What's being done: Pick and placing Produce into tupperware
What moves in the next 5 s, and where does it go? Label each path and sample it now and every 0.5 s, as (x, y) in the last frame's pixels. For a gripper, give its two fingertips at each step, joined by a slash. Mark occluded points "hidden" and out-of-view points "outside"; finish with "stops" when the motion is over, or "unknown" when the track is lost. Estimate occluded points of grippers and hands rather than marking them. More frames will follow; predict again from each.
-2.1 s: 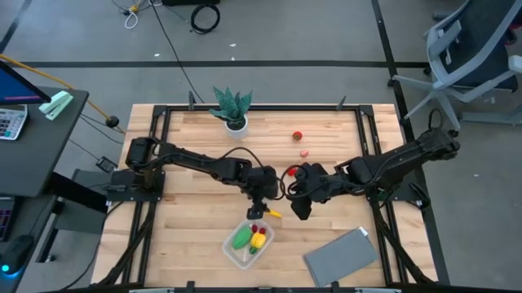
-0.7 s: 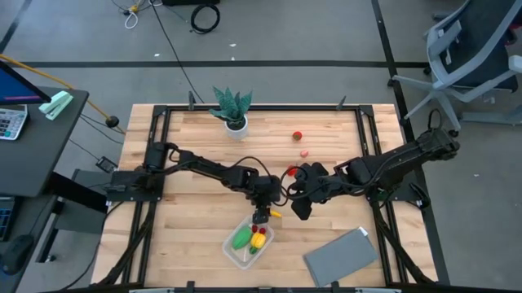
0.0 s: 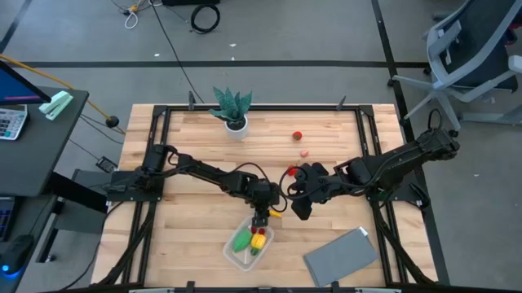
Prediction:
yellow toy banana: (273, 212) (272, 208) (270, 208) hidden hidden hidden (253, 231) stops
robot's left gripper: (269, 205)/(269, 216) (268, 208)/(269, 211) (266, 211)/(266, 211) (247, 225)/(247, 226) (246, 228)/(249, 235) (247, 227)/(252, 236) (250, 222)/(253, 229) (259, 192)/(262, 198) (259, 160)/(261, 164) (259, 149)/(262, 153) (259, 150)/(262, 153)
robot's right gripper: (287, 197)/(292, 189) (287, 197)/(292, 189) (288, 197)/(292, 189) (292, 191)/(298, 183) (297, 181)/(303, 174) (304, 154)/(312, 147) (297, 145)/(299, 136) (299, 148)/(298, 139) (294, 141)/(294, 133) stops

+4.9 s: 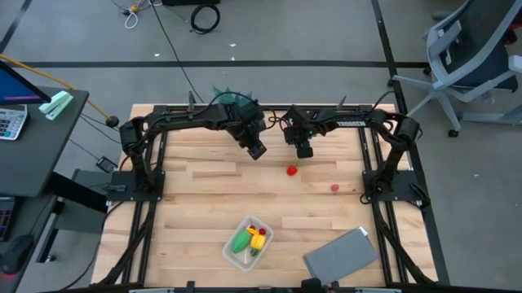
red toy strawberry: hidden hidden (282, 153) (276, 185) (264, 217) (254, 227) stops
robot's left gripper: (259, 150)/(262, 153) (259, 150)/(262, 153) (259, 150)/(262, 153) (249, 146)/(251, 148) (249, 140)/(253, 144) (247, 142)/(252, 147) (246, 145)/(251, 150) (265, 144)/(269, 150) (295, 157)/(299, 160) (306, 152)/(310, 156) (297, 154)/(301, 159)
robot's right gripper: (294, 144)/(293, 135) (295, 141)/(294, 137) (286, 146)/(286, 145) (274, 183)/(274, 183) (254, 215)/(254, 215) (249, 222)/(249, 222) (250, 222)/(250, 219) (275, 205)/(275, 196) (332, 144)/(337, 138) (340, 139)/(345, 132) (336, 137)/(341, 130)

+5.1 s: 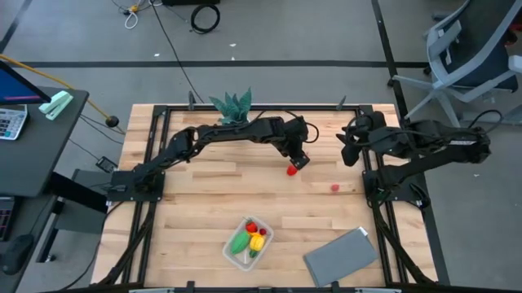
red toy strawberry: (292, 170) (292, 170) (292, 170) (290, 169) (283, 172) (276, 175) (267, 183) (259, 191) (251, 205) (245, 243) (246, 248)
robot's left gripper: (298, 155)/(302, 160) (296, 159)/(301, 164) (296, 160)/(300, 165) (298, 163)/(299, 164) (296, 167)/(297, 168) (286, 168)/(290, 175) (287, 175)/(287, 175) (284, 172)/(284, 172) (257, 204)/(257, 204) (254, 234)/(254, 234) (250, 249)/(250, 250)

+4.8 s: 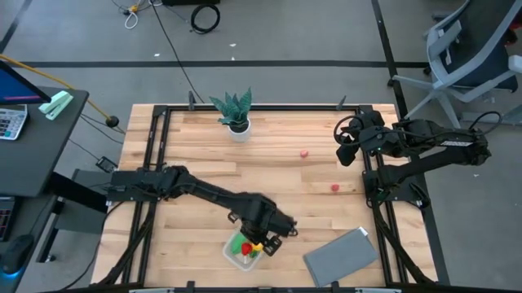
red toy strawberry: hidden hidden hidden (250, 226) hidden hidden hidden (247, 237) stops
red toy strawberry: (246, 248) hidden hidden hidden (249, 265) (251, 266) stops
robot's left gripper: (253, 241)/(253, 241) (248, 256)/(248, 256) (253, 246)/(253, 247) (257, 252)/(259, 254) (257, 258)/(265, 261) (265, 215)/(269, 217) (275, 168)/(277, 169) (275, 158)/(277, 159) stops
robot's right gripper: (335, 136)/(341, 129) (334, 140)/(339, 134) (334, 147)/(339, 141) (337, 148)/(342, 142) (343, 156)/(347, 148) (340, 168)/(344, 159) (338, 183)/(342, 175) (330, 183)/(336, 178) (333, 190)/(340, 184) (333, 195)/(339, 189) (335, 198)/(339, 193)

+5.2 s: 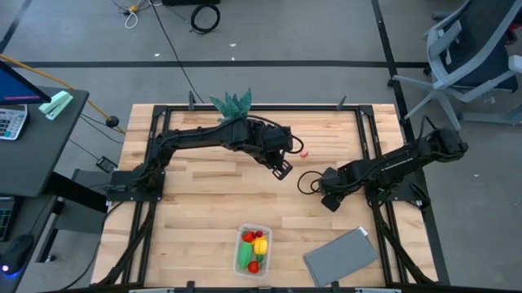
small pink toy fruit: hidden (283, 195) hidden hidden hidden hidden (257, 235) stops
robot's left gripper: (276, 159)/(276, 160) (265, 152)/(266, 152) (237, 114)/(238, 114) (235, 121)/(235, 122) (236, 127)/(238, 128) (255, 127)/(258, 131) (306, 129)/(312, 136) (305, 142)/(310, 147) (303, 150)/(309, 156) (303, 152)/(307, 157) (303, 156)/(306, 159)
robot's right gripper: (334, 195)/(337, 191) (290, 195)/(290, 194) (253, 221)/(252, 218) (262, 245)/(260, 241) (259, 238)/(256, 227) (292, 201)/(292, 192) (345, 151)/(348, 146) (356, 137)/(360, 132) (350, 140)/(355, 135) stops

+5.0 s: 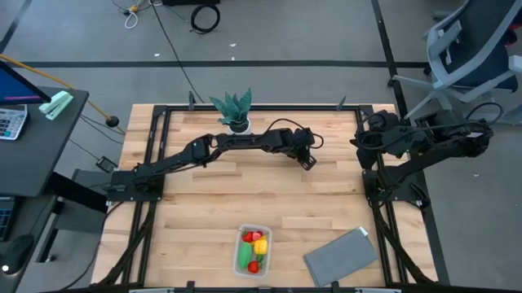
robot's left gripper: (303, 156)/(306, 159) (305, 166)/(307, 168) (277, 214)/(279, 216) (258, 250)/(260, 250) (253, 255)/(259, 257) (252, 238)/(260, 241) (234, 174)/(240, 179) (158, 108)/(159, 112) (141, 103)/(143, 105) (188, 138)/(190, 140) (166, 140)/(165, 146)
robot's right gripper: (350, 141)/(355, 136) (350, 141)/(355, 136) (351, 142)/(355, 136) (351, 143)/(355, 137) (351, 144)/(355, 137) (351, 145)/(355, 138) (356, 138)/(359, 131) (382, 122)/(384, 117) (379, 126)/(381, 122) (343, 152)/(343, 147) (371, 147)/(368, 141)

